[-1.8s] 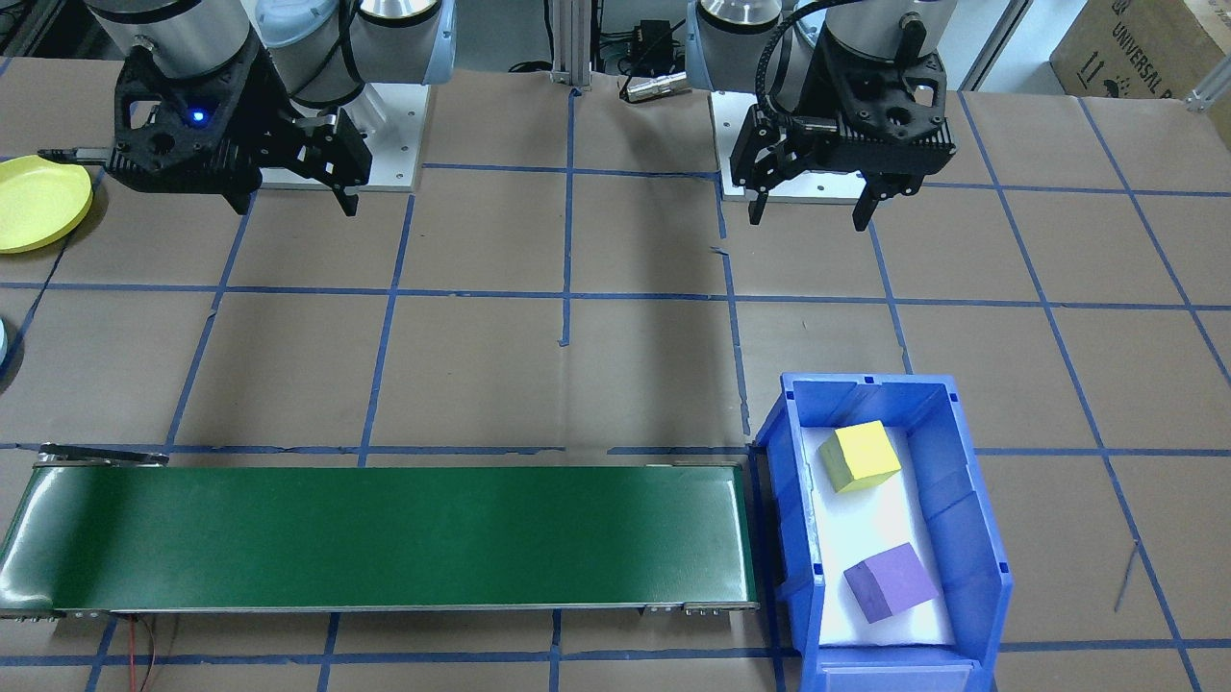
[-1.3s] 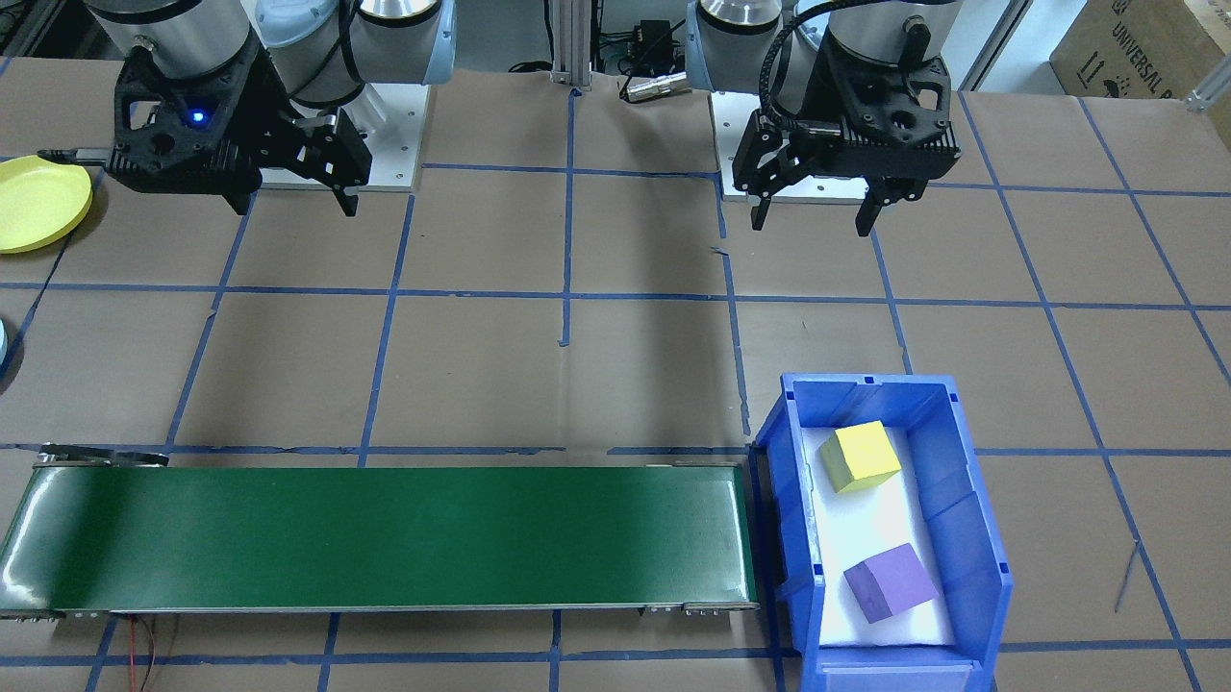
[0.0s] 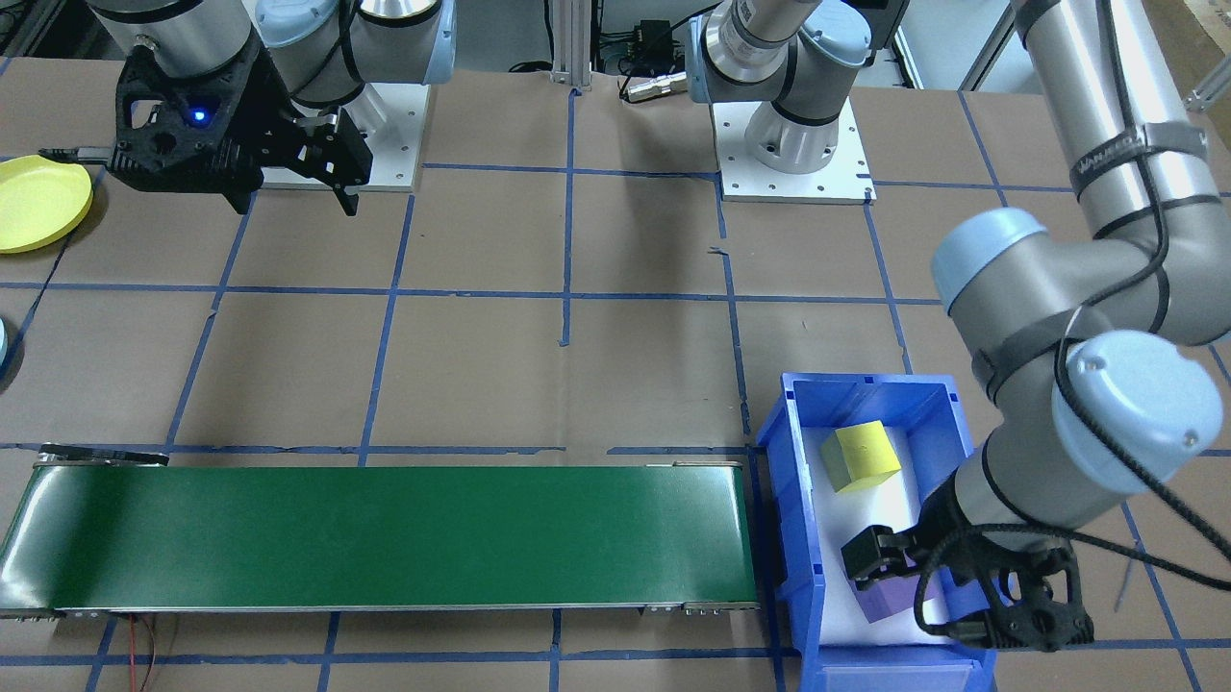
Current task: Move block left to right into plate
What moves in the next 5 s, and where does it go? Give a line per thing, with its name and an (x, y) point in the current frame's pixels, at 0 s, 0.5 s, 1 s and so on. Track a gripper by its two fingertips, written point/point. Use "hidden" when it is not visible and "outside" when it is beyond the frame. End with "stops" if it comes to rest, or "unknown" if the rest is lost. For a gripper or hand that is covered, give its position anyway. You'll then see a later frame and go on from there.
purple block: (891, 582) (891, 582) (891, 582) (891, 582) (834, 570) (773, 556) (713, 542) (658, 542) (619, 542) (584, 542) (550, 542)
left gripper: (242, 213)/(350, 213) (242, 213)/(350, 213) (242, 213)/(350, 213) (242, 213)/(350, 213) (242, 214)/(351, 215) (242, 215)/(351, 216) (242, 215)/(352, 217) (242, 215)/(352, 217) (217, 220)/(325, 223) (182, 226)/(289, 231) (140, 248)/(244, 254)
right gripper: (858, 581)/(956, 619) (856, 586)/(948, 617) (854, 592)/(941, 615) (852, 597)/(933, 613) (796, 582)/(877, 596) (736, 564)/(817, 577) (676, 546)/(757, 558) (622, 540)/(698, 551) (681, 528)/(764, 543) (780, 514)/(872, 534) (853, 500)/(950, 522)

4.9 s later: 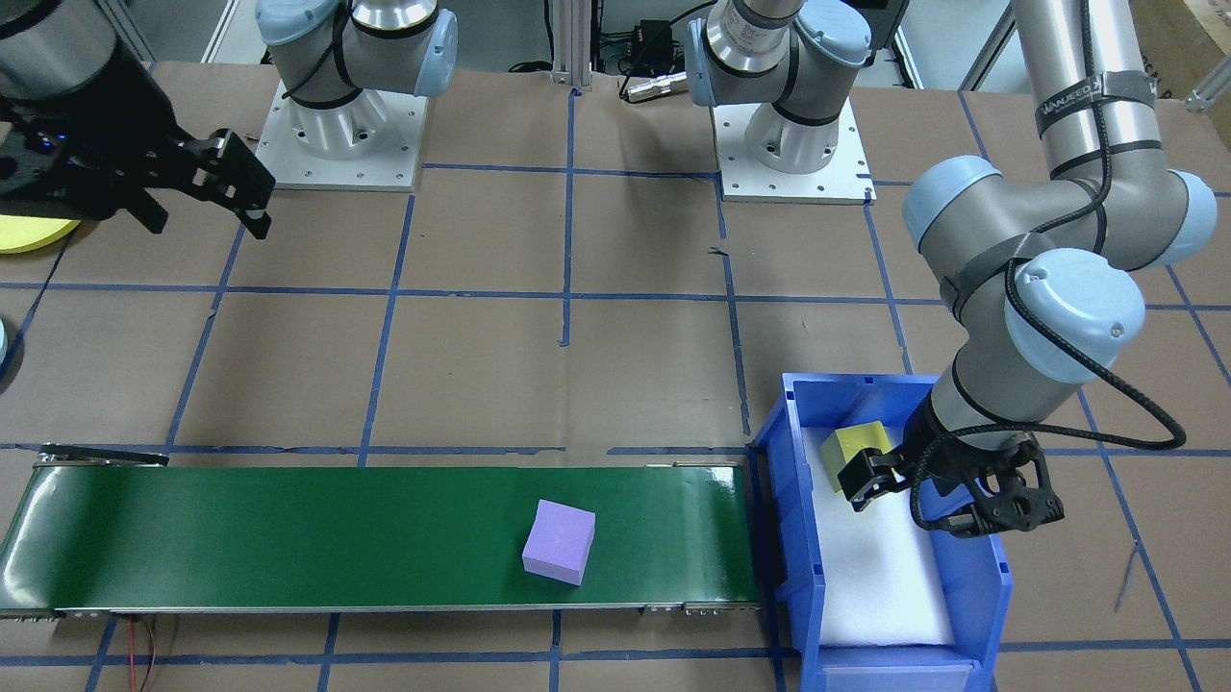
purple block: (558, 542) (526, 542) (494, 542) (459, 543) (424, 544) (391, 544) (358, 544) (324, 544) (290, 544) (256, 544) (226, 544)
yellow block: (860, 456) (860, 456) (860, 456) (884, 479) (902, 509) (794, 520) (686, 531) (628, 536) (606, 536) (579, 536) (549, 536)
left gripper: (156, 231)/(262, 236) (86, 304)/(184, 313) (16, 377)/(106, 390) (11, 433)/(96, 441) (24, 479)/(105, 481) (37, 483)/(116, 486) (50, 487)/(128, 490) (63, 492)/(137, 497) (75, 499)/(144, 506) (80, 504)/(146, 512) (92, 512)/(152, 520)
right gripper: (856, 504)/(956, 527) (841, 488)/(932, 508) (827, 473)/(908, 489) (845, 490)/(927, 506) (861, 516)/(946, 533) (754, 523)/(835, 537) (647, 530)/(725, 542) (607, 487)/(693, 502) (615, 410)/(716, 429) (669, 302)/(778, 317) (732, 237)/(841, 246)

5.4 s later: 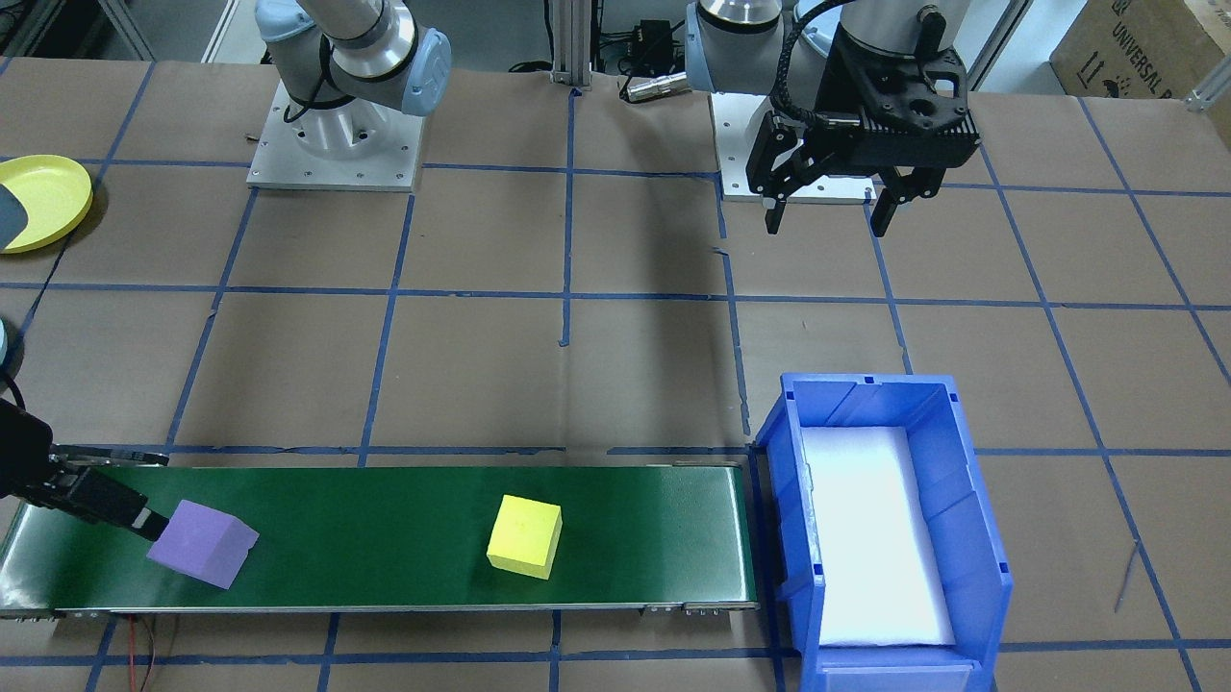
purple block: (202, 544) (169, 544) (127, 536) (78, 523) (30, 510) hidden hidden hidden hidden hidden hidden
yellow block: (523, 536) (493, 536) (461, 536) (428, 536) (395, 536) (358, 536) (324, 537) (292, 537) (261, 538) (226, 538) (192, 538)
left gripper: (112, 523)/(162, 532) (125, 526)/(170, 545) (106, 514)/(145, 538) (64, 494)/(98, 518) (23, 473)/(51, 498) outside outside outside outside outside outside

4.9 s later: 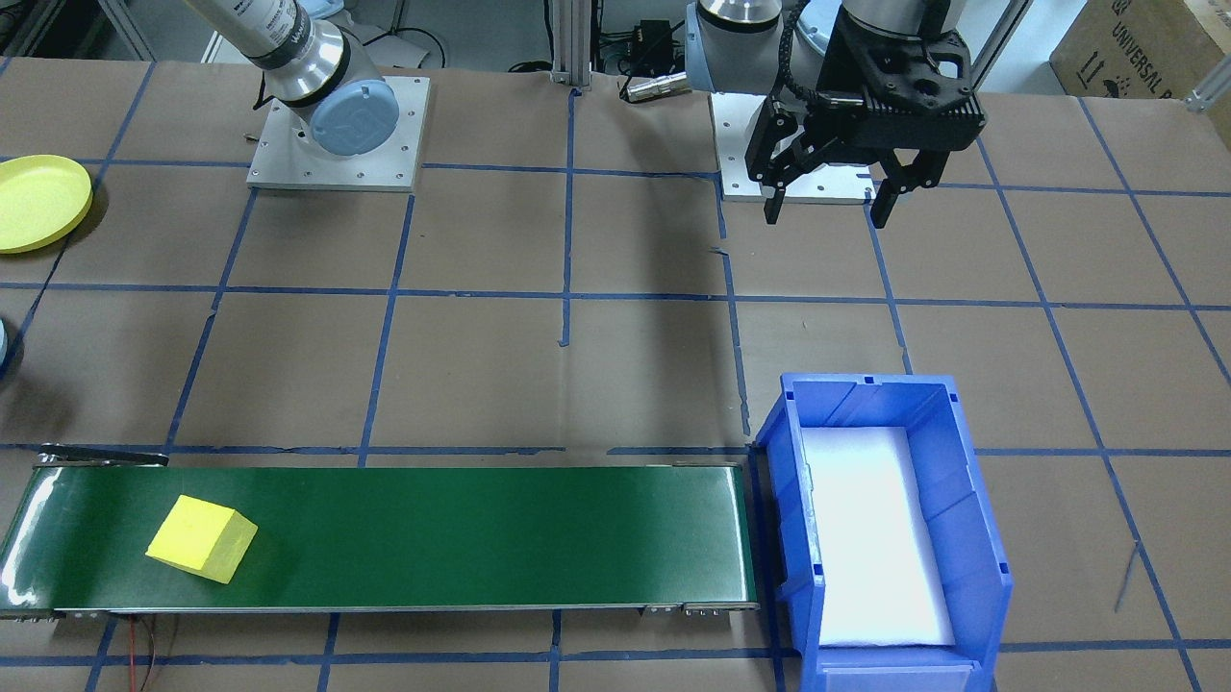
yellow block: (200, 538) (166, 538) (133, 538) (103, 538) (70, 533) (35, 524) (14, 471) (10, 355) (5, 239) (11, 198) (23, 201)
left gripper: outside outside (6, 475)/(17, 513) (28, 502)/(60, 546) (36, 505)/(75, 544) (31, 490)/(69, 517) (25, 433)/(59, 454) (17, 320)/(45, 341) (9, 207)/(30, 227) outside outside

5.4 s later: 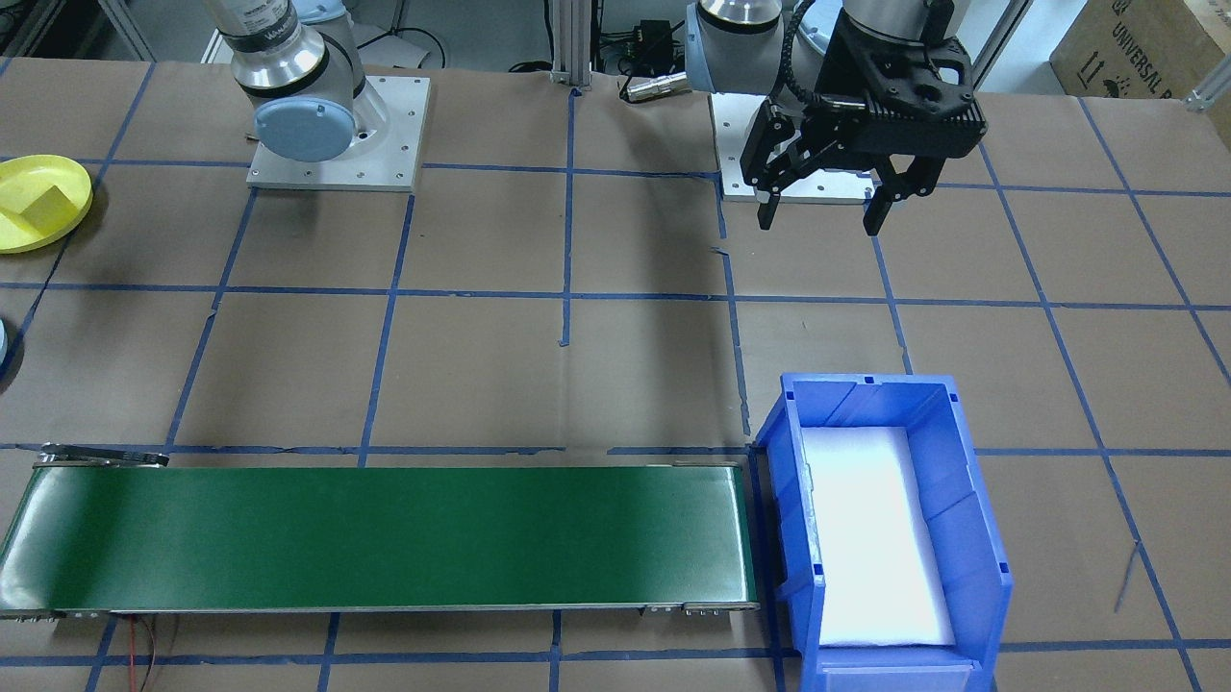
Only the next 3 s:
left gripper: outside outside outside (144, 258)/(258, 258) (203, 273)/(319, 270) (239, 281)/(356, 276) (246, 281)/(362, 275)

